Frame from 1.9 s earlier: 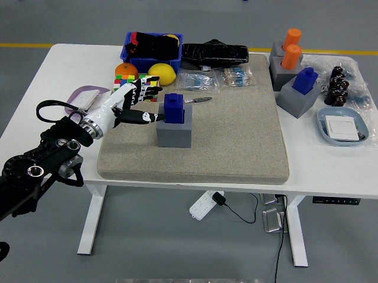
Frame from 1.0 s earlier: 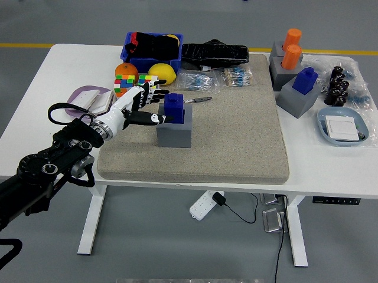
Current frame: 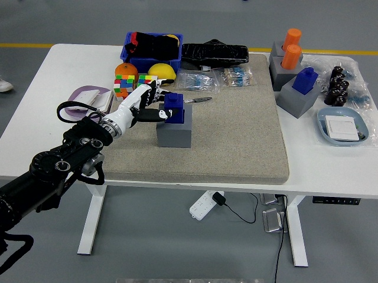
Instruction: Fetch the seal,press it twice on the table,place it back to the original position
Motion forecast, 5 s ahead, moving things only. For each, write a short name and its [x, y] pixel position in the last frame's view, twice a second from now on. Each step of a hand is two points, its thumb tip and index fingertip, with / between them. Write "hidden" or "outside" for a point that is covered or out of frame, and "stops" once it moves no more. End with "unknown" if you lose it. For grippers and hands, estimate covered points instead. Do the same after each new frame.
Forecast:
blue seal: [174, 108] [174, 108] [170, 100] [144, 91] [126, 108] [124, 121] [127, 123] [137, 103] [159, 100] [169, 104] [174, 106]
black and white robot hand: [178, 111]/[174, 81] [179, 108]/[176, 83] [174, 99]/[170, 73] [146, 90]/[138, 64] [129, 106]/[120, 83] [128, 118]/[118, 97] [132, 122]/[123, 102] [141, 103]/[133, 80] [163, 102]/[158, 76] [173, 106]/[169, 79] [179, 107]/[176, 81]

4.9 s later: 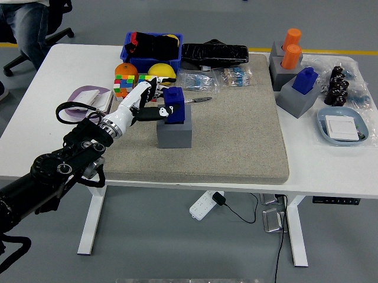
black and white robot hand: [179, 107]/[176, 80] [179, 111]/[178, 84] [182, 114]/[182, 87] [183, 114]/[182, 88] [179, 114]/[178, 89] [178, 121]/[172, 88] [180, 124]/[171, 86] [184, 121]/[174, 85] [182, 106]/[171, 70] [132, 88]/[113, 55] [90, 84]/[66, 54]

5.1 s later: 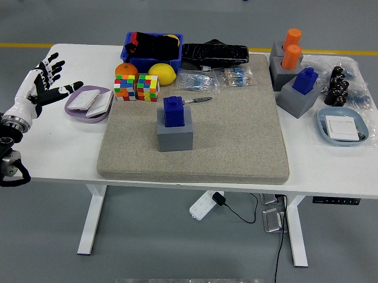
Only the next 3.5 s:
robot's left hand: [70, 75] [63, 72] [64, 73] [67, 74] [68, 73] stops

